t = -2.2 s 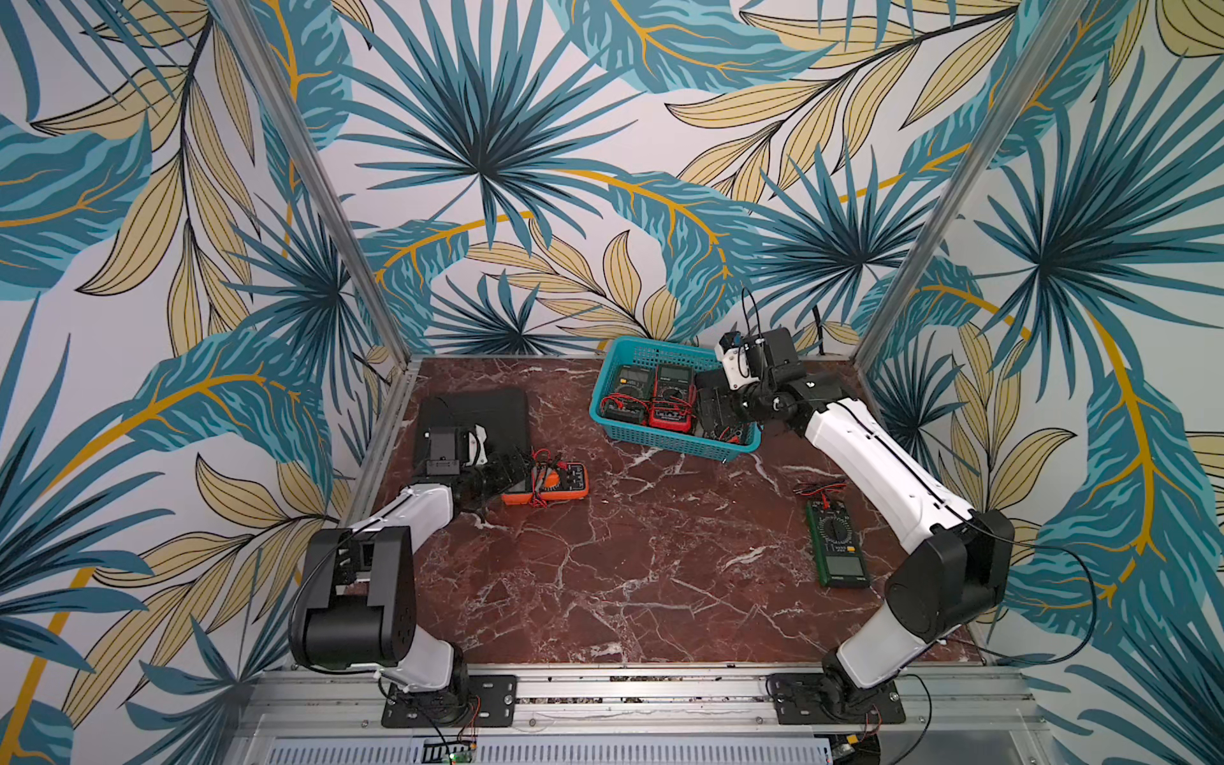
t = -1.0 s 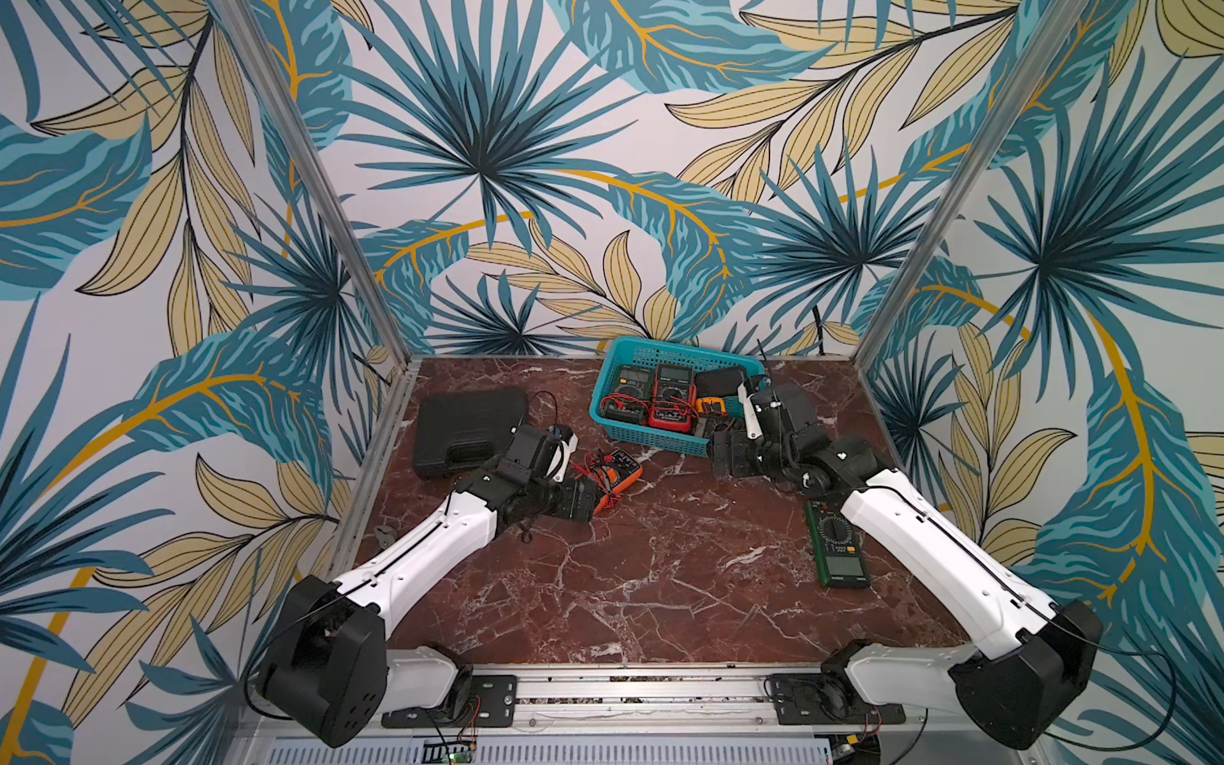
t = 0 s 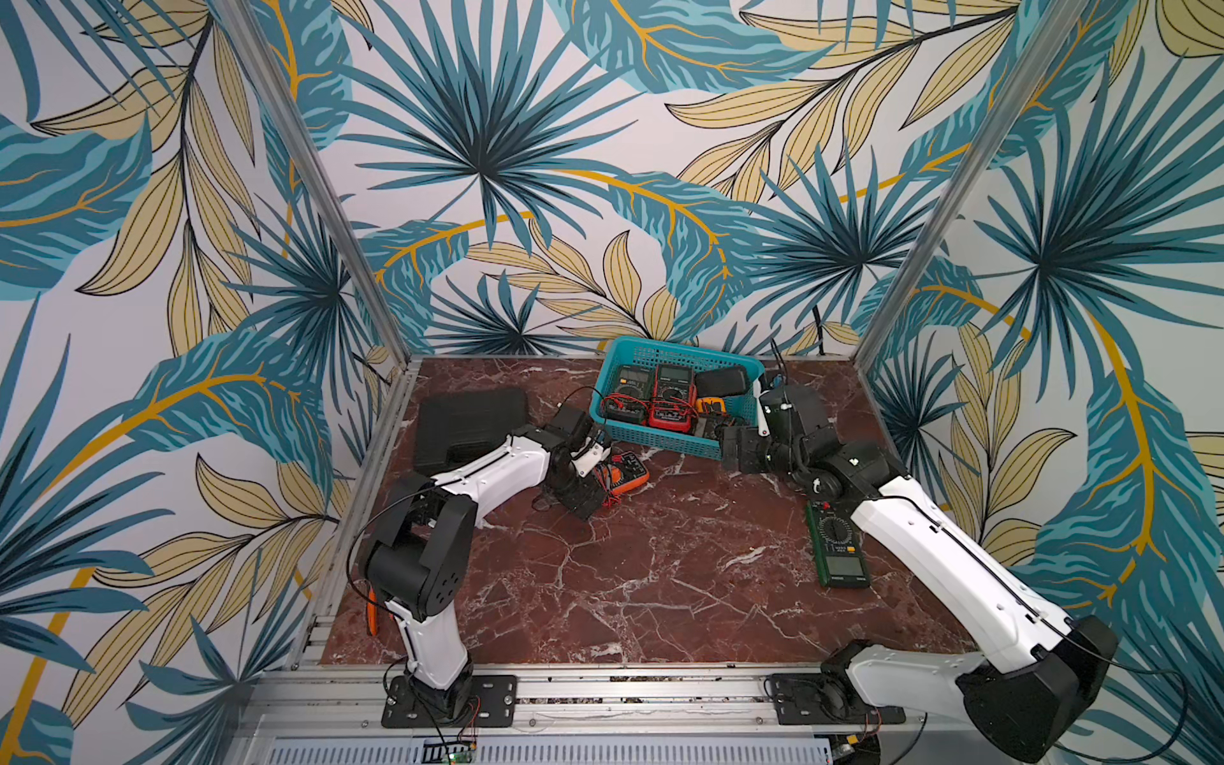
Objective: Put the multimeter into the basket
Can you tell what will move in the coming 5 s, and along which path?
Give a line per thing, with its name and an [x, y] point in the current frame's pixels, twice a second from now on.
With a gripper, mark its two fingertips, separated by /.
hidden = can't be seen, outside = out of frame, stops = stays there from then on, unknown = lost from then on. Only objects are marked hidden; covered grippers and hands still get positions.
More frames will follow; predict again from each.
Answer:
orange multimeter: [614, 480] [614, 480] [614, 480] [613, 481] [605, 483] [633, 437] [672, 387] [716, 381] [722, 397] stops
left gripper: [593, 476]/[610, 503] [593, 476]/[610, 503] [595, 476]/[610, 503] [594, 477]/[610, 503] [587, 478]/[607, 504] [615, 437]/[638, 454] [653, 391]/[680, 400] [697, 383]/[725, 394] [706, 400]/[737, 409] stops
right gripper: [723, 455]/[746, 449] [726, 455]/[749, 449] [729, 455]/[752, 449] [729, 455]/[752, 449] [731, 455]/[753, 449] [758, 454]/[779, 440] [791, 454]/[810, 430] [807, 455]/[827, 430] [797, 455]/[816, 430] stops

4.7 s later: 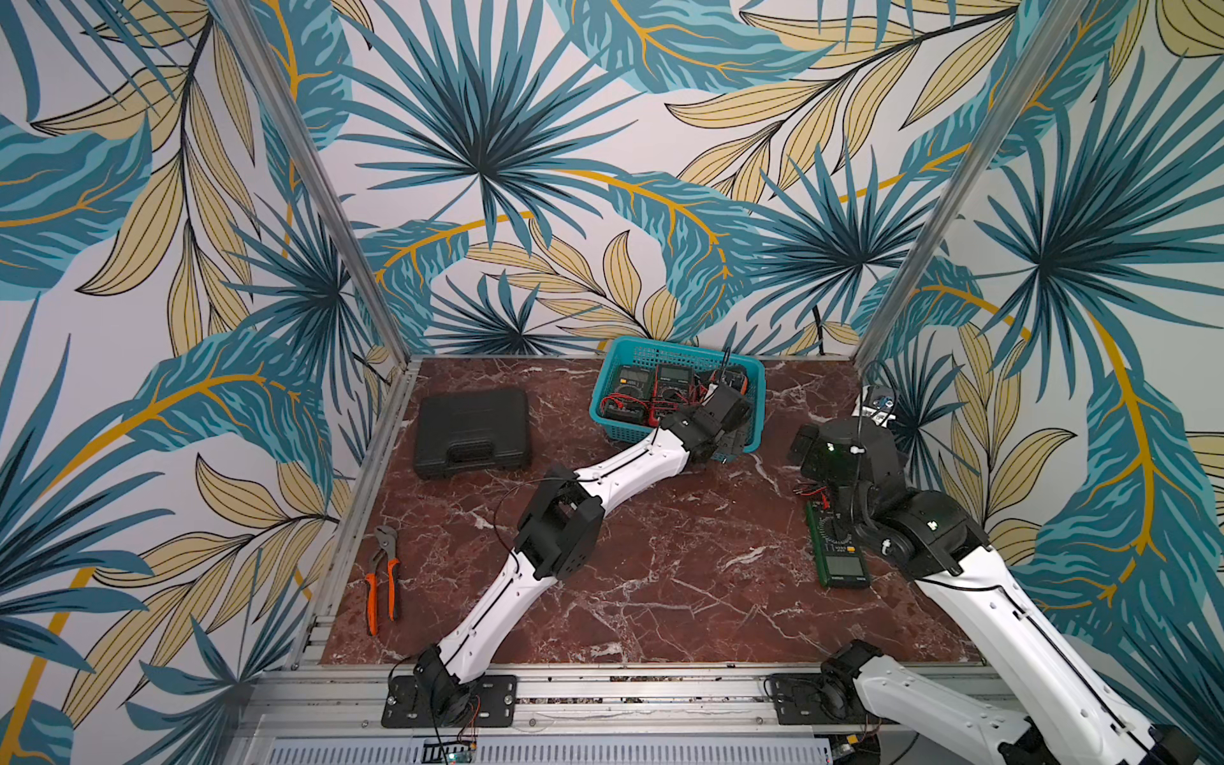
green multimeter: [836, 543] [836, 543] [836, 543] [836, 543] [836, 543] [836, 543] [834, 542] [823, 538] [801, 534] [803, 532] [811, 446]
left gripper: [706, 409]/[738, 417] [702, 407]/[742, 415] [652, 400]/[696, 405] [507, 449]/[549, 451] [455, 478]/[490, 470] [454, 477]/[487, 469] [454, 477]/[486, 469] [455, 479]/[488, 471] stops
right gripper: [790, 455]/[809, 430] [786, 455]/[805, 430] [784, 453]/[803, 428] [777, 474]/[801, 455] [786, 490]/[813, 478] [828, 505]/[847, 487] [834, 521]/[855, 507] [807, 517]/[846, 518] [786, 513]/[826, 526] [788, 511]/[828, 524] [798, 426]/[834, 440]

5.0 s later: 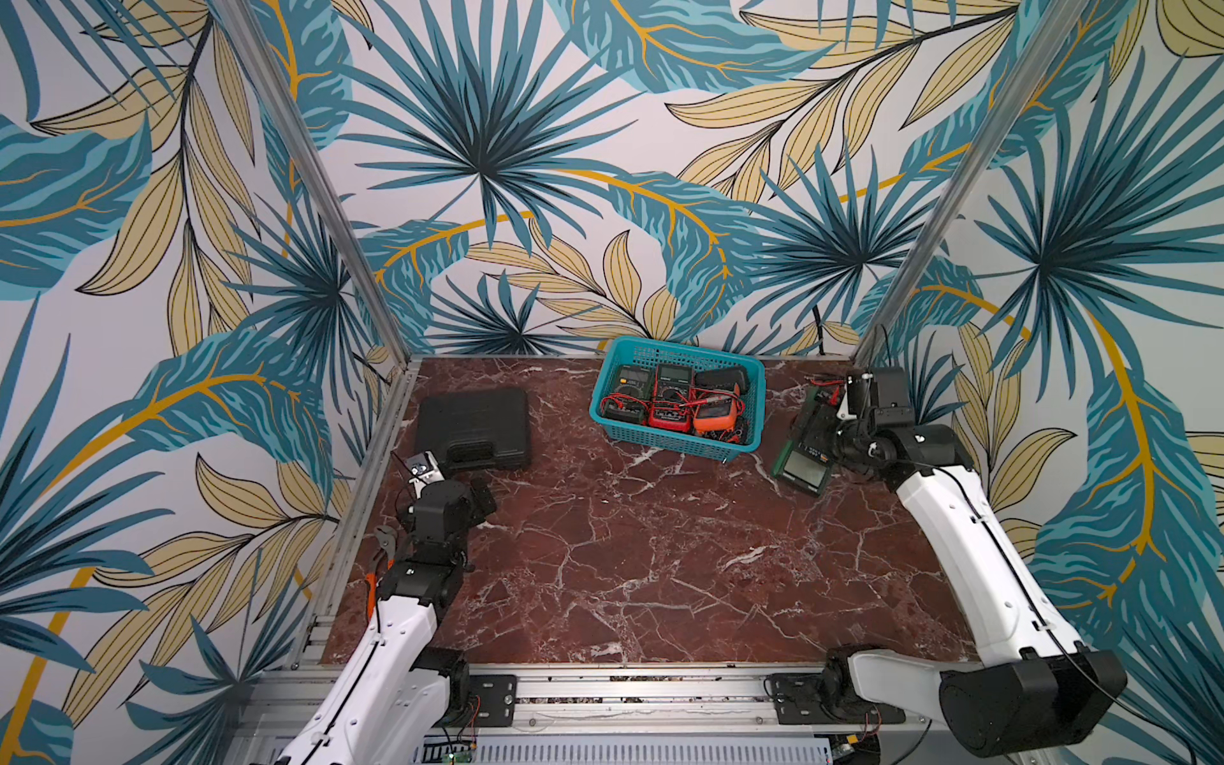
green multimeter: [811, 446] [752, 411] [692, 377] [675, 384] stops
left gripper: [455, 486]/[490, 480] [457, 485]/[491, 478] [459, 484]/[493, 476] [459, 482]/[493, 474] [459, 482]/[493, 474] [459, 482]/[493, 474] [459, 482]/[493, 474] [455, 482]/[490, 474] [466, 482]/[501, 478] [476, 479]/[510, 478] [474, 469]/[507, 468]
right gripper: [798, 426]/[834, 440] [737, 396]/[774, 406] [677, 365]/[713, 373] [660, 371]/[696, 379] [654, 377]/[692, 382] [650, 377]/[692, 382] [662, 367]/[704, 371] [753, 413]/[780, 404] [766, 464]/[794, 454] [764, 480]/[793, 473] [759, 477]/[789, 471]

